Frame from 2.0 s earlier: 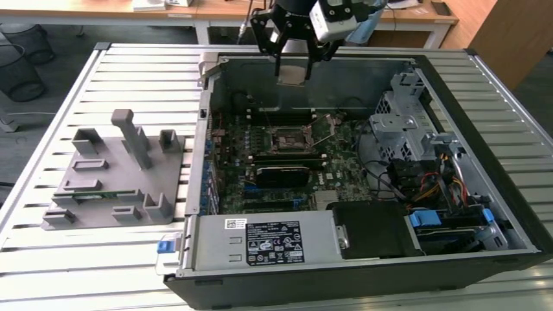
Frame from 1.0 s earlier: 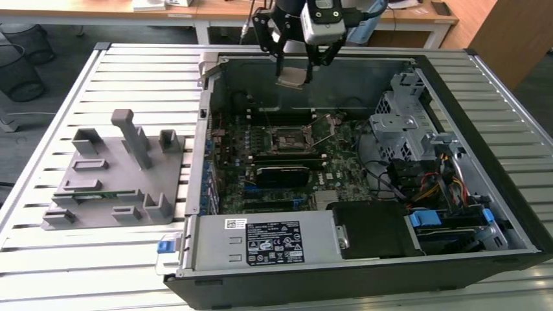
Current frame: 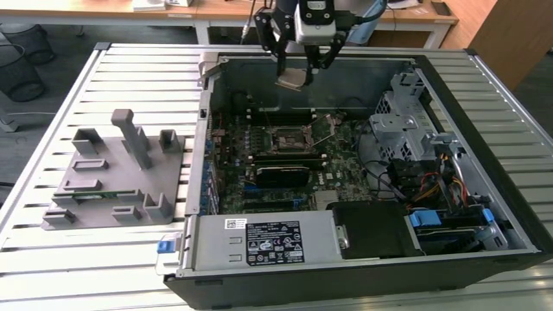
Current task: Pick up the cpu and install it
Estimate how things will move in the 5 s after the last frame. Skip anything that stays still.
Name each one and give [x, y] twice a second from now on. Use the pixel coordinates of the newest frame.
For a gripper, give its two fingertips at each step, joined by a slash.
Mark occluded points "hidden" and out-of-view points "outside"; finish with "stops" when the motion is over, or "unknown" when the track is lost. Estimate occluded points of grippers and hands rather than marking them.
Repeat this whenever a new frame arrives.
gripper: [306, 86]/[283, 78] [306, 88]/[284, 79] [306, 89]/[284, 79] [306, 90]/[285, 79] [306, 91]/[286, 80] [306, 93]/[287, 80] [305, 94]/[288, 81] stops

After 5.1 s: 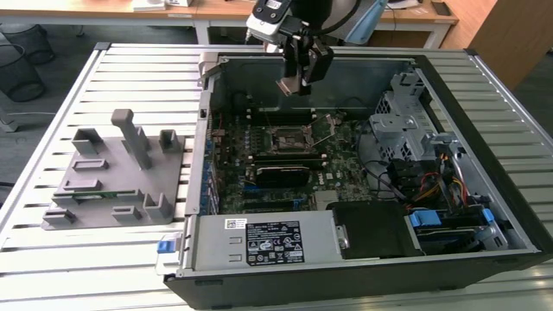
square silver CPU: [292, 85] [292, 85] [292, 86] [292, 86] [292, 88] [292, 90] [293, 93] [293, 97] [293, 99] stops
gripper: [303, 98]/[291, 82] [302, 98]/[292, 83] [301, 99]/[293, 83] [300, 100]/[294, 84] [299, 101]/[294, 85] [300, 104]/[295, 88] [300, 107]/[295, 91] [300, 110]/[295, 94] stops

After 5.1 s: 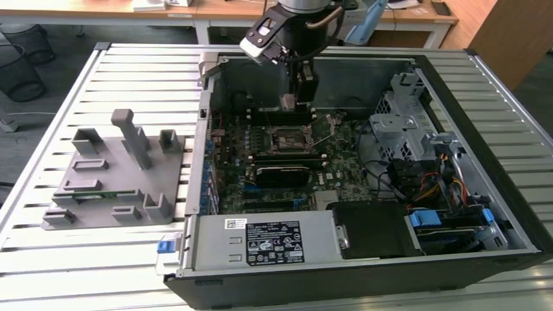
square silver CPU: [293, 102] [292, 105] [292, 107] [292, 109] [292, 110] [292, 112] [291, 113] [291, 115] stops
gripper: [299, 115]/[295, 99] [298, 117]/[294, 102] [298, 120]/[294, 105] [298, 122]/[294, 106] [297, 124]/[293, 108] [297, 125]/[293, 109] [298, 126]/[294, 111] [297, 128]/[294, 113] [297, 129]/[293, 114] stops

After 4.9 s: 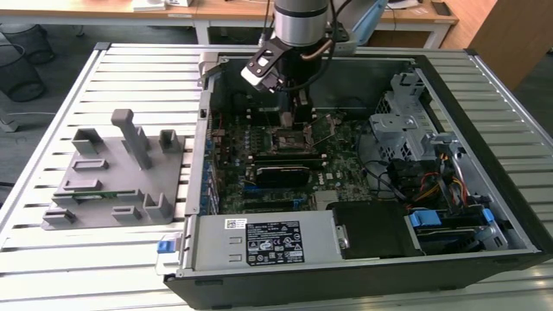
square silver CPU: [290, 119] [290, 120] [290, 122] [290, 124] [290, 126] [289, 127] [289, 128] [289, 130] stops
gripper: [297, 132]/[293, 117] [296, 134]/[293, 119] [296, 136]/[293, 120] [296, 137]/[292, 122] [295, 139]/[292, 124] [295, 140]/[292, 125] [295, 142]/[292, 126] [295, 143]/[292, 127] stops

